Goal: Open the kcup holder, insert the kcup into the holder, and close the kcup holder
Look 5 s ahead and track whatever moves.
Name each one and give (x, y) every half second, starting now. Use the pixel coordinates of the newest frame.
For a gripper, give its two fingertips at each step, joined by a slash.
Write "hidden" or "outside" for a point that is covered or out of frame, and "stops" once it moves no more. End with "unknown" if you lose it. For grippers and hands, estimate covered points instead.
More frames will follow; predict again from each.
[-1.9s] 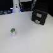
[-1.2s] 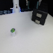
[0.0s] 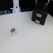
black K-cup drawer with silver handle: (40, 13) (40, 13) (40, 13) (40, 13) (40, 13) (40, 13) (40, 13) (40, 14) (40, 14) (40, 15) (39, 16)
robot gripper with teal pads: (37, 7)/(44, 9) (37, 9)/(44, 11) (37, 11)/(44, 14) (37, 12)/(43, 15) (36, 14)/(43, 16) (36, 16)/(42, 18) (36, 16)/(42, 19) (36, 16)/(42, 18) (36, 17)/(41, 19) (36, 19)/(41, 21) (35, 21)/(40, 23)

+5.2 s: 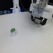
black K-cup drawer with silver handle: (39, 17) (39, 18) (39, 19) (38, 20) stops
robot gripper with teal pads: (35, 22)/(40, 24) (34, 24)/(40, 26) (33, 26)/(39, 29) (32, 27)/(39, 31) (30, 26)/(39, 32) (27, 24)/(34, 32) (24, 23)/(29, 32) (21, 22)/(24, 31) (17, 23)/(19, 32) (13, 25)/(14, 34) (11, 28)/(11, 37)

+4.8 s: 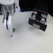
white K-cup with green lid: (13, 32) (13, 32) hidden hidden hidden hidden hidden hidden hidden hidden (22, 15)
robot gripper with teal pads: (11, 27)/(11, 36) (12, 29)/(11, 38) (12, 29)/(12, 37) (13, 29)/(13, 37) (13, 29)/(13, 37) (13, 30)/(13, 36) (13, 31)/(13, 35) (13, 31)/(13, 34) (15, 28)/(15, 31) (18, 20)/(19, 24) (21, 13)/(23, 17)

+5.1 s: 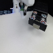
white K-cup with green lid: (23, 13) (28, 10) (33, 9) (36, 8) (37, 9) (37, 11) (37, 12) (38, 12) (38, 13) (39, 13) (39, 13)
robot gripper with teal pads: (22, 12)/(25, 15) (27, 8)/(30, 11) (31, 7)/(35, 10) (34, 7)/(38, 9) (35, 9)/(39, 10) (35, 10)/(39, 12) (35, 11)/(39, 13) (36, 11)/(40, 13) (36, 12)/(41, 13) (37, 12)/(41, 14) (36, 12)/(41, 14)

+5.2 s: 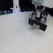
white K-cup with green lid: (38, 13) (39, 13) (39, 14) (39, 14) (39, 14) (39, 15) (38, 16) (38, 17) (38, 18) stops
robot gripper with teal pads: (36, 12)/(41, 14) (37, 12)/(41, 14) (37, 13)/(41, 14) (37, 13)/(41, 15) (37, 13)/(42, 14) (37, 14)/(41, 16) (36, 15)/(41, 17) (36, 15)/(43, 16) (36, 14)/(44, 15) (35, 12)/(44, 14) (33, 14)/(42, 16)

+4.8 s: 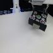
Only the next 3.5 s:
black K-cup drawer with silver handle: (38, 20) (38, 20) (38, 20) (38, 20) (38, 19) (39, 18) (39, 17) (40, 15)
robot gripper with teal pads: (34, 12)/(43, 14) (31, 17)/(41, 19) (30, 21)/(40, 25) (31, 25)/(40, 28) (32, 25)/(40, 27) (34, 24)/(41, 25) (36, 23)/(42, 22) (37, 21)/(43, 20)

